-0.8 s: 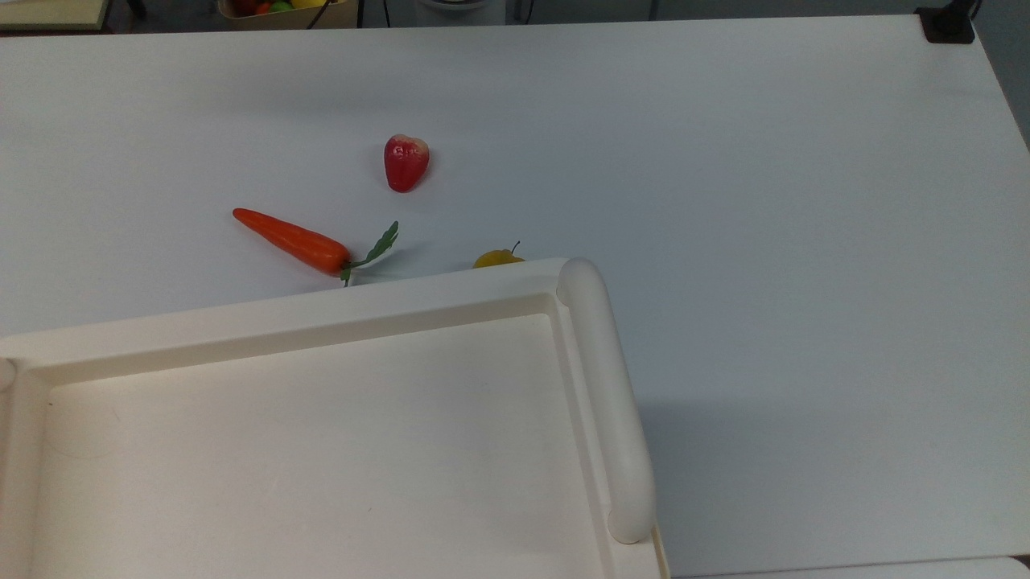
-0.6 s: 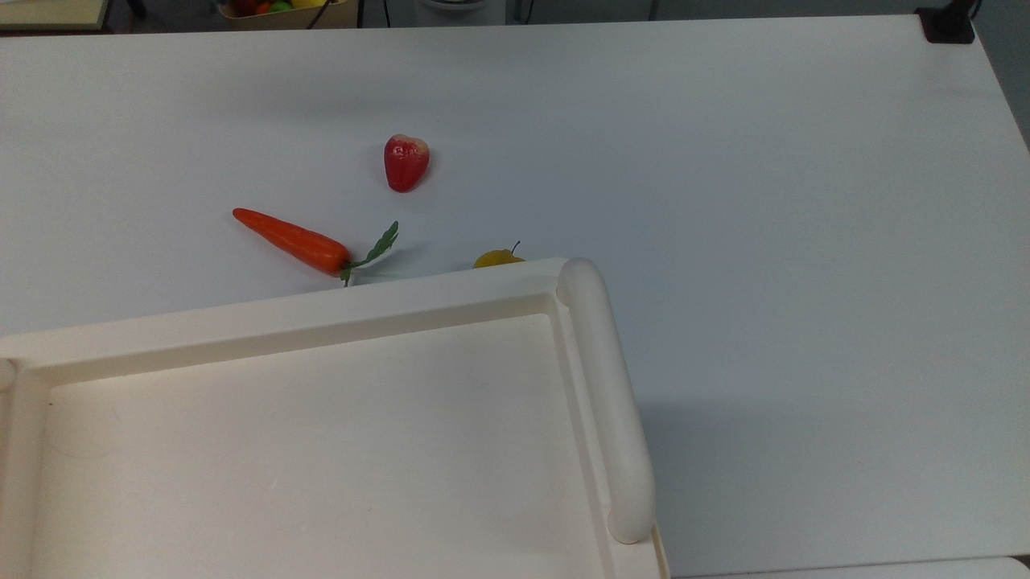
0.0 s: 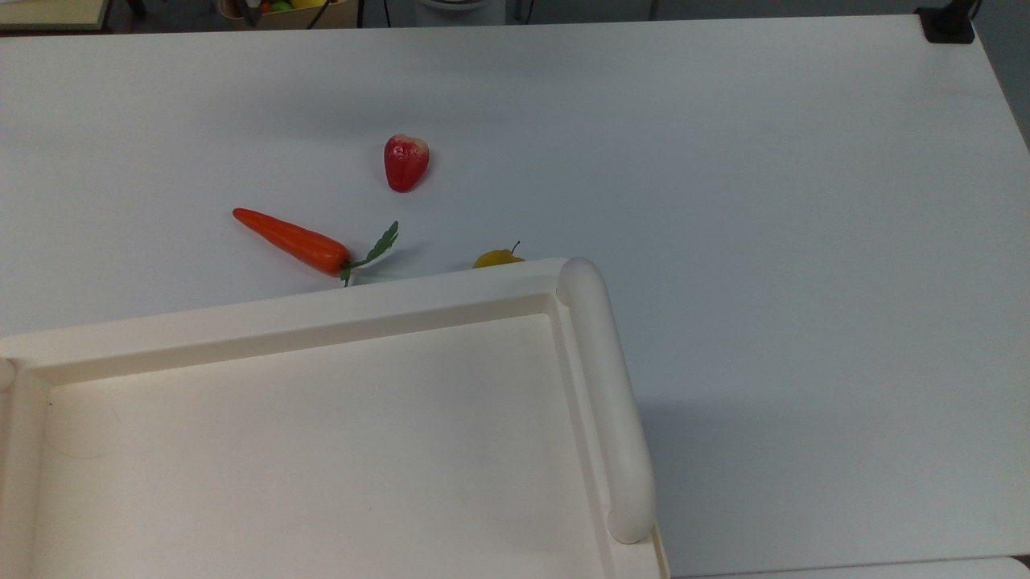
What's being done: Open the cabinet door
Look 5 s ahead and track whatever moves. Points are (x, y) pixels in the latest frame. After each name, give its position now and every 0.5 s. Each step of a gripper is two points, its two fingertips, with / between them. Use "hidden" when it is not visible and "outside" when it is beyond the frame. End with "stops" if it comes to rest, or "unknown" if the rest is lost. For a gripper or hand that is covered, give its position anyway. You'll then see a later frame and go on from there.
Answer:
cream plastic cabinet door: hidden hidden hidden hidden hidden hidden hidden hidden (398, 278) (384, 266) (377, 262)
gripper: outside/(253, 20) (214, 61)/(306, 78) (342, 205)/(442, 205) (430, 288)/(538, 279) (458, 312)/(559, 302) (483, 344)/(546, 338) (487, 347)/(504, 346) (483, 319)/(500, 318) (449, 248)/(467, 246) (344, 131)/(421, 125) (289, 12)/(375, 9)

